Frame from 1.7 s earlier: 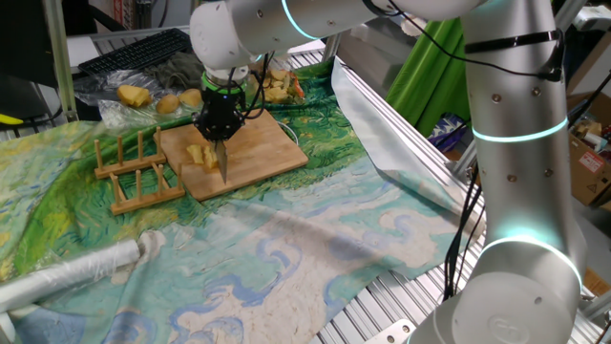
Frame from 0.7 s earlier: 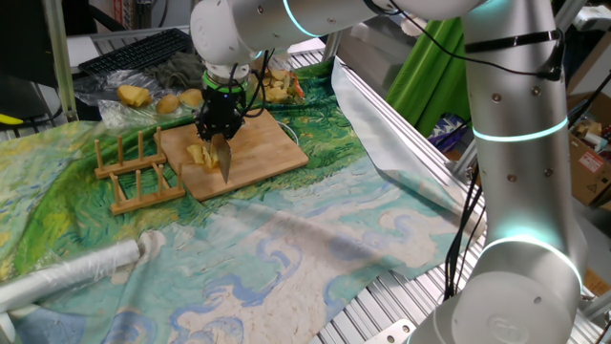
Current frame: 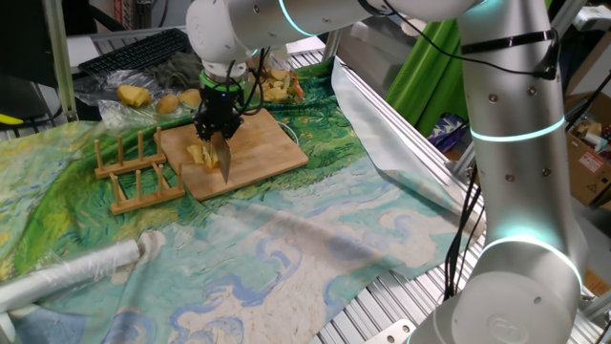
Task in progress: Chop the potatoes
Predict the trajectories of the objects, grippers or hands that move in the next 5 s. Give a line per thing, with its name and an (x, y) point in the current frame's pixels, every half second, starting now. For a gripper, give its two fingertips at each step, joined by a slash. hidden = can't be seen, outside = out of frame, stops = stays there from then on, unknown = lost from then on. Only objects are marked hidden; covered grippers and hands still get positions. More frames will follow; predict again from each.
gripper: (209, 148)/(217, 147) (210, 147)/(217, 147) (211, 147)/(218, 146) (213, 144)/(221, 143) (215, 143)/(222, 142) (217, 141)/(224, 140) (217, 141)/(223, 140) (220, 140)/(221, 140) (220, 140)/(221, 140) (221, 137)/(221, 137) (224, 130)/(224, 130)

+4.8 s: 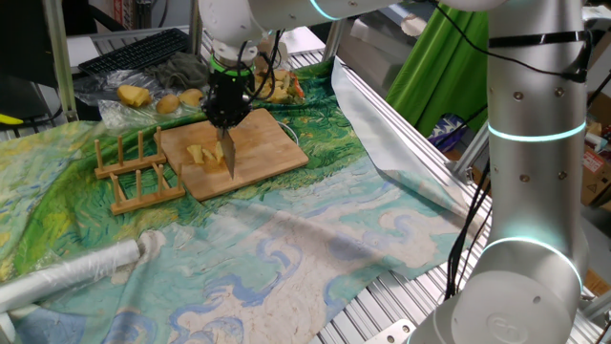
kitchen knife: (227, 147) (224, 149) (221, 152) (219, 153) (219, 152) (220, 150) (221, 149) (222, 150) (223, 153) (225, 150) (222, 161)
gripper: (222, 134)/(222, 134) (222, 132)/(223, 132) (212, 145)/(213, 145) (213, 145)/(213, 145) (214, 145)/(214, 145) (208, 145)/(215, 145) (207, 147)/(222, 147) (215, 145)/(221, 145) (218, 145)/(219, 145) (220, 143)/(220, 143) (216, 158)/(216, 158)

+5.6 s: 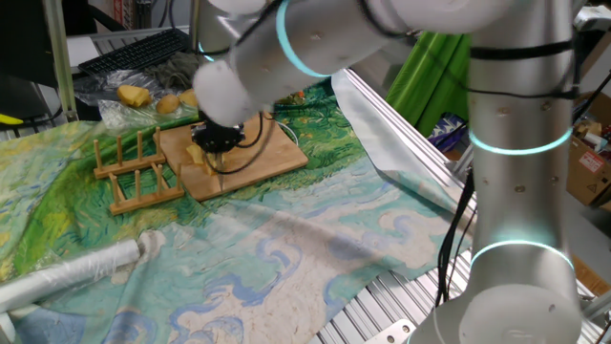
kitchen knife: (220, 164) (221, 161) (218, 156) (216, 153) stops
gripper: (215, 155)/(216, 155) (215, 153)/(215, 153) (212, 147)/(213, 147) (211, 145)/(212, 145) (211, 145)/(211, 145) (204, 142)/(217, 141) (203, 139)/(216, 137) (209, 138)/(210, 138) stops

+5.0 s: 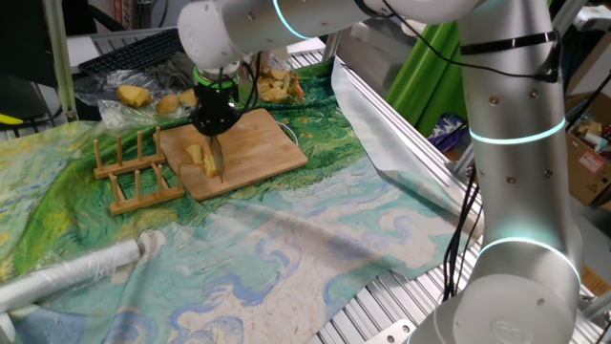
kitchen knife: (216, 150) (219, 156) (222, 159) (222, 162) (221, 164) (219, 164) stops
gripper: (211, 141)/(212, 141) (213, 145)/(214, 145) (217, 149)/(217, 149) (217, 154)/(217, 154) (215, 159)/(215, 159) (212, 156)/(213, 156) stops

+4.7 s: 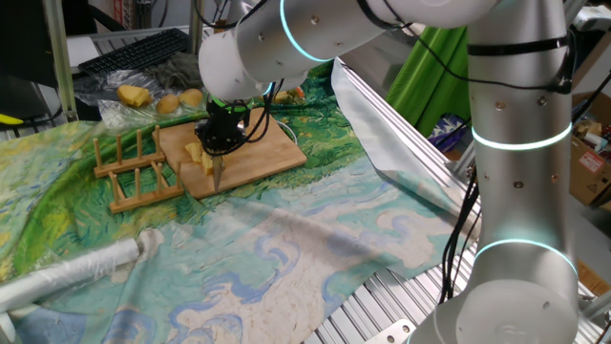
gripper: (212, 154)/(213, 154) (211, 153)/(211, 153) (208, 153)/(209, 153) (211, 149)/(212, 149) (214, 145)/(215, 145) (218, 142)/(219, 142) (220, 142)/(221, 142) (219, 153)/(219, 153) stops

